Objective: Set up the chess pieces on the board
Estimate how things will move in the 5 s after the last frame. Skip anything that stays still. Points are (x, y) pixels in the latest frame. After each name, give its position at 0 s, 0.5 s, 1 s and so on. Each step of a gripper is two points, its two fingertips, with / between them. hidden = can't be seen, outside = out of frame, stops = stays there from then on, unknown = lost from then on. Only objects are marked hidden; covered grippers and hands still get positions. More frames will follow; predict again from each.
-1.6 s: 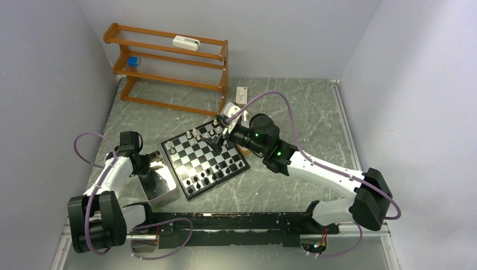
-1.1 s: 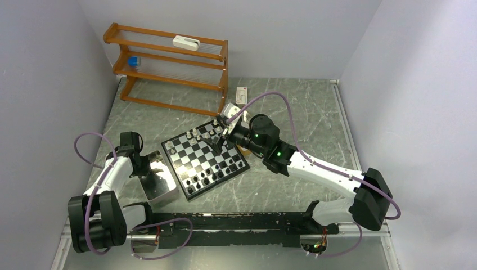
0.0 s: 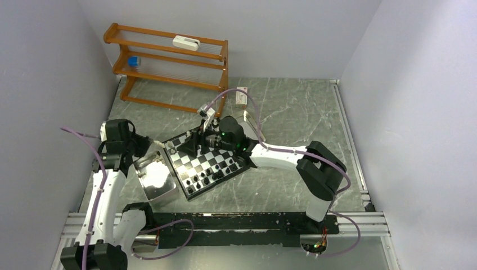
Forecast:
white chess piece: (158, 142) (162, 141) (166, 139) (169, 137) (172, 138) (199, 122) (210, 123) (214, 121) stops
robot's left gripper: (151, 140)/(151, 140) (161, 135)/(161, 134) (162, 135)/(162, 134) (162, 134)/(163, 134) (162, 133)/(162, 132) (164, 114)/(164, 114) (176, 126)/(176, 126) (174, 133)/(174, 133) (177, 138)/(178, 138) stops
robot's right gripper: (177, 148)/(184, 140) (175, 143)/(180, 138) (171, 141)/(176, 137) (172, 141)/(175, 137) (173, 140)/(174, 140) (203, 119)/(203, 119) (212, 125)/(212, 125) (217, 123)/(217, 123) stops

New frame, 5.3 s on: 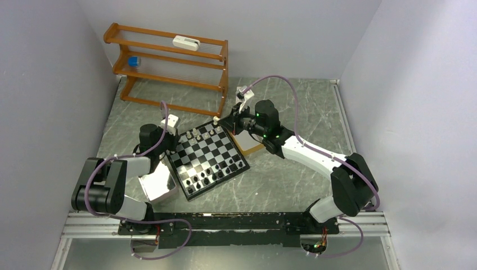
white chess piece: (217, 119) (217, 119) (217, 119) (217, 119) (217, 119) (216, 119) (213, 117) (206, 119) (199, 122) hidden hidden
robot's left gripper: (179, 135)/(180, 136) (179, 135)/(181, 136) (178, 136)/(180, 137) (177, 137)/(179, 138) (176, 137)/(178, 138) (174, 136)/(179, 138) (157, 106)/(179, 112) (178, 118)/(195, 118) (189, 120)/(199, 119) (182, 122)/(196, 120) (145, 118)/(168, 119)
robot's right gripper: (219, 121)/(219, 120) (219, 121)/(219, 121) (219, 121)/(219, 121) (220, 121)/(220, 121) (220, 121)/(220, 121) (220, 122)/(220, 122) (215, 115)/(215, 115) (209, 123)/(209, 123) (201, 123)/(201, 122) (199, 121)/(200, 121) (207, 117)/(207, 117)

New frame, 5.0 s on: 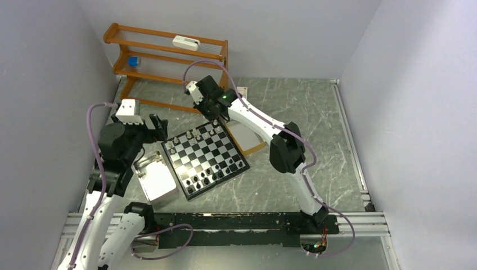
robot's left gripper: (143, 119)/(167, 120) (136, 122)/(161, 122) (134, 123)/(159, 122) (134, 123)/(159, 122) (134, 123)/(159, 122) (134, 123)/(159, 122) (134, 123)/(159, 122) (133, 123)/(158, 122) (142, 147)/(159, 139) (148, 164)/(154, 158) (152, 169)/(155, 163)
robot's right gripper: (207, 117)/(207, 117) (211, 123)/(211, 123) (209, 125)/(209, 125) (210, 127)/(211, 126) (210, 128)/(212, 125) (209, 126)/(210, 125) (208, 127)/(210, 124) (203, 122)/(206, 118) (209, 126)/(216, 120) stops

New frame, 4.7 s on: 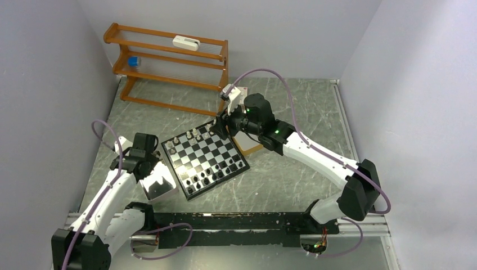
robot's left gripper: (148, 168)/(153, 162) (157, 170)/(160, 163) (156, 173)/(159, 167) (147, 165)/(151, 156) (149, 166)/(152, 161) stops

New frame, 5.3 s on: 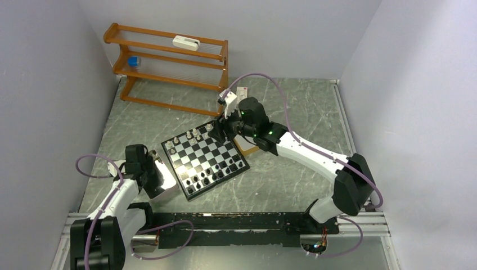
white chess piece: (154, 157) (154, 157) (154, 157) (152, 156) hidden (177, 123) hidden hidden hidden hidden hidden
robot's left gripper: (151, 163)/(151, 158) (151, 161)/(151, 157) (151, 160)/(151, 158) (144, 153)/(144, 152) (145, 122)/(146, 121) (179, 121)/(180, 121) (182, 127)/(183, 127) (178, 135)/(179, 135) (181, 136)/(182, 135) stops
robot's right gripper: (209, 134)/(217, 126) (208, 135)/(216, 127) (208, 135)/(216, 128) (208, 135)/(216, 128) (209, 135)/(217, 128) (214, 131)/(222, 122) (215, 131)/(223, 122) stops

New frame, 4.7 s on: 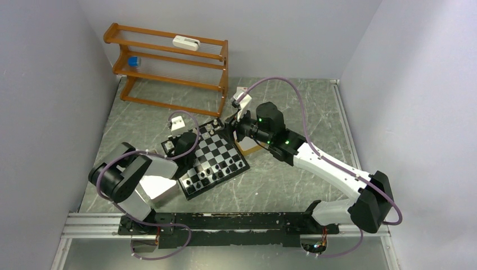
robot's left gripper: (183, 133)/(184, 132) (181, 133)/(183, 133) (181, 133)/(182, 132) (179, 134)/(183, 132) (180, 134)/(185, 132) (180, 133)/(185, 132) (179, 134)/(185, 132) (180, 133)/(186, 132) (180, 128)/(187, 126) (154, 134)/(161, 127) (141, 165)/(145, 157)

